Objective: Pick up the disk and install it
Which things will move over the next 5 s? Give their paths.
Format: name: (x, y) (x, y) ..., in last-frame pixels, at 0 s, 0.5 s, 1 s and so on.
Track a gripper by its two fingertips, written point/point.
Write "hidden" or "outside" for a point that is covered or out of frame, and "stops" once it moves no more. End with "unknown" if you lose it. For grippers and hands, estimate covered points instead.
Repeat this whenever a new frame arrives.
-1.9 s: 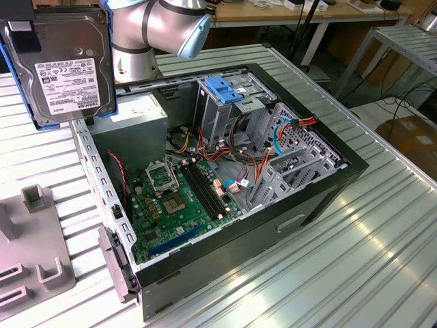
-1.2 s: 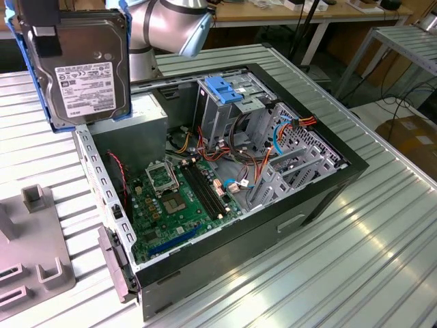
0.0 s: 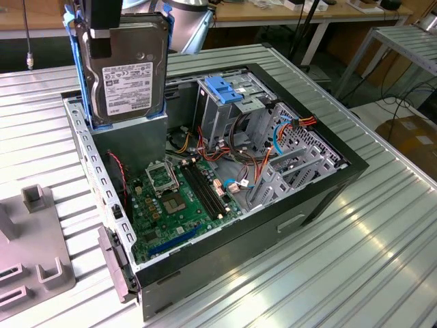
hard disk in blue caddy: (123, 69) (137, 69) (149, 69) (160, 69) (172, 69) (180, 68) (184, 68) (188, 67) (191, 67) (193, 67) (195, 67)
gripper: (97, 45)/(104, 58) (110, 45)/(118, 58) (126, 45)/(134, 58) (137, 45)/(146, 58) (151, 45)/(160, 58) (163, 45)/(172, 57) (167, 45)/(176, 57) (168, 45)/(177, 57) (169, 45)/(178, 57) stops

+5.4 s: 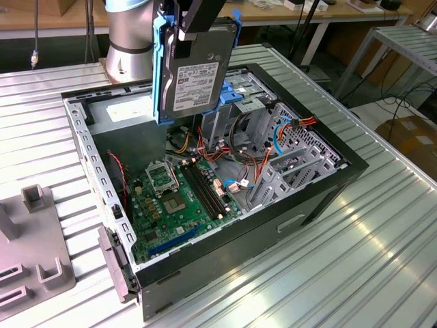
hard disk in blue caddy: (195, 68) (197, 70) (198, 71) (200, 73) (202, 75) (203, 76) (205, 78) (207, 80) (210, 81) (211, 82) (213, 84)
gripper: (173, 45)/(183, 57) (175, 47)/(185, 59) (176, 48)/(186, 61) (179, 50)/(189, 62) (181, 52)/(191, 64) (182, 53)/(192, 66) (184, 55)/(194, 68) (186, 57)/(196, 69) (188, 58)/(198, 71) (190, 59)/(201, 72) (192, 60)/(202, 73)

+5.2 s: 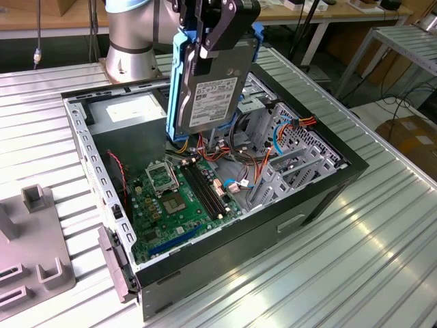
hard disk in blue caddy: (214, 84) (216, 85) (218, 85) (224, 85) (227, 84) (228, 84) (229, 85) (230, 86) (235, 87) (243, 88) (248, 90)
gripper: (192, 61)/(203, 74) (194, 62)/(205, 75) (197, 62)/(208, 75) (204, 61)/(214, 74) (207, 61)/(218, 74) (207, 61)/(218, 74) (207, 61)/(218, 74) (209, 62)/(220, 75) (218, 65)/(229, 78) (225, 66)/(237, 78) (231, 66)/(242, 78)

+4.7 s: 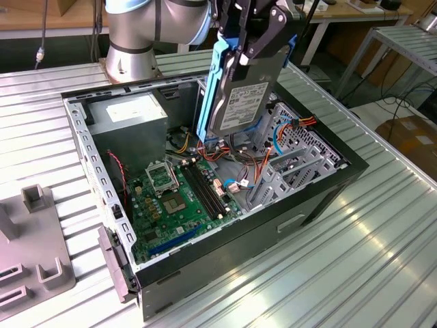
hard disk in blue caddy: (246, 89) (250, 91) (254, 93) (260, 97) (266, 101) (273, 105) (281, 108) (287, 110) (291, 113) (297, 116) (303, 118)
gripper: (228, 66)/(239, 78) (232, 66)/(244, 79) (236, 69)/(248, 82) (242, 75)/(254, 88) (249, 83)/(262, 96) (258, 84)/(271, 97) (267, 85)/(279, 98) (274, 87)/(287, 100) (278, 91)/(290, 104) (284, 94)/(297, 107) (290, 96)/(303, 108)

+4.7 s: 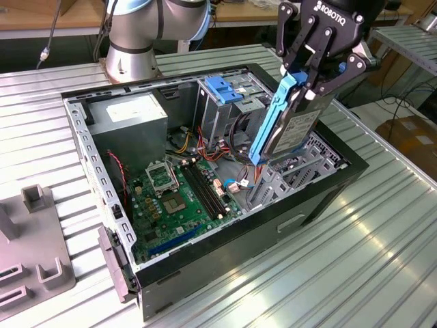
hard disk in blue caddy: (299, 117) (305, 119) (310, 120) (316, 122) (322, 124) stops
gripper: (286, 95)/(299, 108) (293, 96)/(306, 109) (298, 97)/(311, 110) (303, 101)/(316, 114) (311, 102)/(324, 114) stops

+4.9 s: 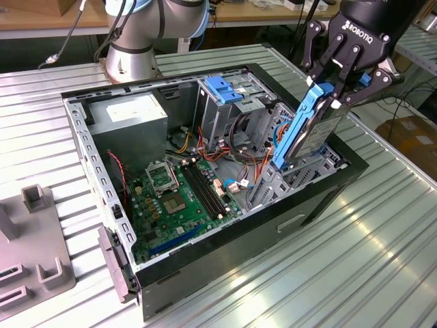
hard disk in blue caddy: (321, 124) (320, 126) (319, 128) (317, 131) (314, 134) (311, 139) (308, 143) (305, 148) (302, 152) (300, 155) (298, 158)
gripper: (310, 102)/(323, 114) (310, 104)/(322, 116) (308, 107)/(321, 118) (307, 109)/(319, 121) (305, 113)/(317, 125) (302, 118)/(313, 130) (299, 123)/(310, 135) (296, 128)/(307, 140) (294, 133)/(304, 145) (291, 137)/(302, 149) (289, 141)/(299, 152)

